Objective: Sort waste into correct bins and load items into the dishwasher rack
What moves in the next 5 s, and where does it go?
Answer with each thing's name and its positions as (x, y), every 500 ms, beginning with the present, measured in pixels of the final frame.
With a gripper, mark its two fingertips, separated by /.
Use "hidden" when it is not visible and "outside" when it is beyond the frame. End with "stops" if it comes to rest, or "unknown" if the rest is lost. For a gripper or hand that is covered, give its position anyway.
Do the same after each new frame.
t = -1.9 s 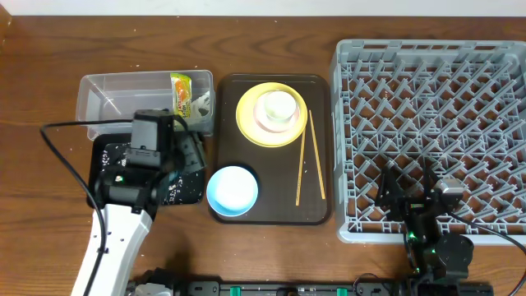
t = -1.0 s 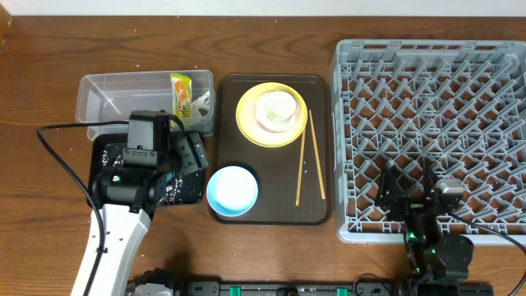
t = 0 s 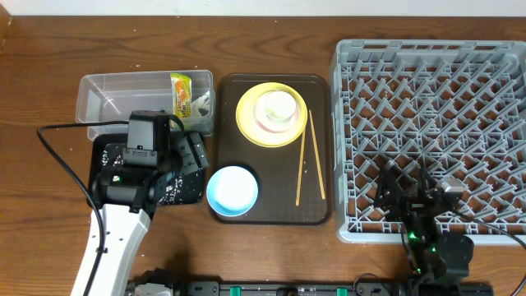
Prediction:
first wooden chopstick: (302, 160) (302, 160) (302, 160) (302, 160) (302, 160) (302, 160) (302, 160) (302, 160) (303, 160) (305, 160) (323, 151)
robot's right gripper: (383, 169)/(416, 171) (372, 117)/(410, 124) (263, 121)/(298, 113) (266, 151)/(288, 145) (283, 155)/(324, 151) (305, 162)/(317, 163) (298, 164)/(307, 165) (298, 168)/(304, 169) (301, 171)/(303, 171) (304, 172)/(304, 172) (312, 157)/(312, 157)

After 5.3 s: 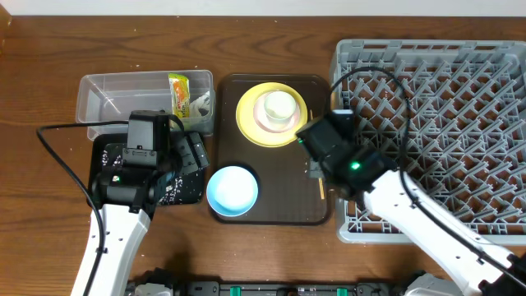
first wooden chopstick: (335, 144) (367, 131) (379, 128) (382, 132) (381, 139) (378, 147) (372, 149) stops
robot's right gripper: (335, 151)/(335, 151) (368, 143)/(368, 143) (381, 142)/(381, 142) (383, 145)/(383, 145) (376, 145)/(388, 145) (347, 153)/(359, 152) (339, 151)/(351, 150) (333, 144)/(333, 144) (326, 151)/(326, 151) (329, 158)/(329, 158) (332, 170)/(332, 170)

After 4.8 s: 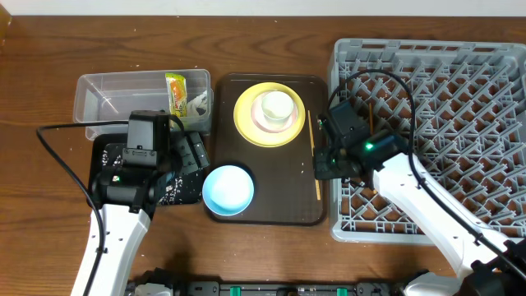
second wooden chopstick: (313, 155) (313, 155) (313, 155) (313, 155) (313, 155) (313, 155) (313, 155) (313, 155) (309, 155) (309, 154) (326, 142)
robot's right gripper: (325, 165)/(325, 165) (335, 170)/(335, 170) (304, 154)/(304, 154) (305, 150)/(310, 150) (304, 157)/(313, 155) (302, 158)/(315, 157) (304, 159)/(317, 159) (306, 162)/(316, 162) (304, 163)/(307, 163) (308, 165)/(308, 165) (319, 145)/(319, 145)

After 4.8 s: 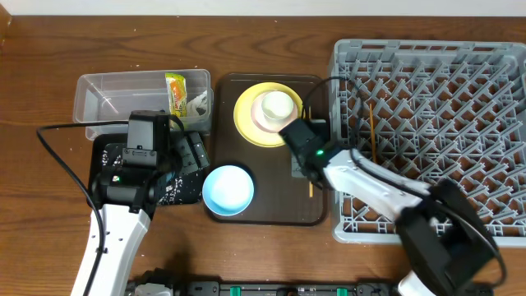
second wooden chopstick: (311, 152) (349, 127) (375, 129) (368, 135) (361, 142) stops
white cup: (277, 106) (277, 106) (277, 106) (277, 106) (277, 106) (277, 106) hidden hidden hidden hidden (313, 56)
robot's right gripper: (311, 160)/(311, 160) (350, 140)/(350, 140) (380, 143)/(380, 143) (369, 146)/(373, 146) (361, 143)/(367, 143) (325, 64)/(325, 64) (263, 98)/(273, 92) (264, 114)/(269, 109) (269, 123)/(273, 119) (272, 116)/(272, 116) (330, 54)/(330, 54)

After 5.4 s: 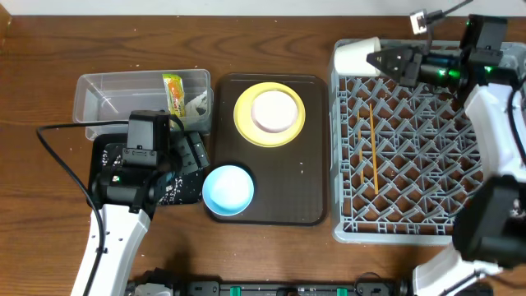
white cup: (358, 58) (357, 73) (362, 76) (360, 75) (358, 74) (366, 76) (372, 86) (380, 91) (380, 91) (380, 91) hidden
robot's right gripper: (369, 59)/(369, 59) (371, 74)/(371, 74) (377, 72)/(377, 72) (377, 70)/(377, 70) (371, 74)/(371, 74) (380, 81)/(380, 81) (398, 85)/(399, 85) (405, 92)/(406, 93) (415, 68)/(415, 68) (396, 82)/(396, 82) (388, 86)/(388, 86)

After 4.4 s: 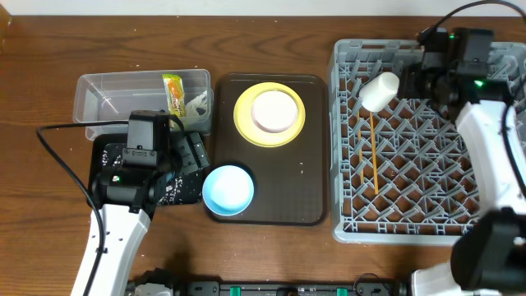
pink bowl: (275, 111) (275, 111) (275, 111) (275, 111) (275, 111) hidden hidden (316, 115) (423, 109) (431, 79) (410, 60)
yellow-green snack wrapper: (175, 97) (175, 97) (175, 97) (175, 97) (174, 97) (174, 97) (174, 97) (171, 98) (163, 101) (159, 104) (159, 104)
robot's right gripper: (400, 77)/(400, 77) (388, 86)/(388, 86) (368, 70)/(368, 70) (271, 107)/(283, 98) (255, 131)/(266, 121) (256, 134)/(262, 128) (259, 129)/(259, 129) (295, 123)/(295, 123) (418, 109)/(418, 109) (436, 70)/(436, 70) (412, 56)/(412, 56)

